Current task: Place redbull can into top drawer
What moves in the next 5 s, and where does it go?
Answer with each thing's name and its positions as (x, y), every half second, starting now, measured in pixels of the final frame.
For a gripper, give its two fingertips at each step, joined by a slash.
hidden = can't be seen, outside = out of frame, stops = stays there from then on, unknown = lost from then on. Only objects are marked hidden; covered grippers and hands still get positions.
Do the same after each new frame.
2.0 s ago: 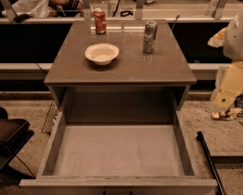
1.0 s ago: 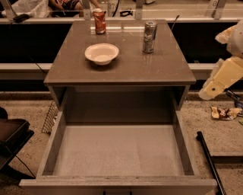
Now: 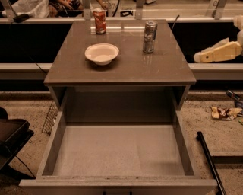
robot gripper: (196, 58)/(235, 21) (191, 54)/(232, 18) (183, 49)/(223, 19) (170, 41)/(207, 21) (161, 36)/(195, 23) (154, 35)/(186, 24) (146, 35)/(175, 23) (141, 35)/(167, 24) (140, 35)/(162, 25) (143, 32)/(154, 26) (142, 31)/(150, 26)

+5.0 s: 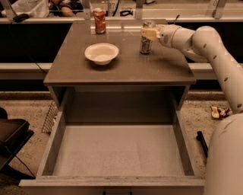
silver Red Bull can: (147, 37) (149, 32) (150, 39) (149, 50) (148, 62) (145, 64) (142, 66) (121, 90) (106, 107) (95, 122) (92, 132)
robot gripper: (142, 31)/(150, 26) (143, 27)/(152, 21) (142, 33)/(152, 26) (141, 45)/(151, 36) (140, 57)/(150, 46) (136, 59)/(147, 48) (133, 62)/(144, 51) (113, 87)/(122, 77) (98, 107)/(107, 94) (87, 122)/(95, 110) (84, 132)/(92, 119)

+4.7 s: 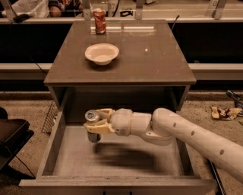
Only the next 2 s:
silver Red Bull can: (93, 126) (91, 134) stops
robot gripper: (85, 126)/(93, 114) (83, 134)/(91, 122) (82, 138)/(90, 125) stops

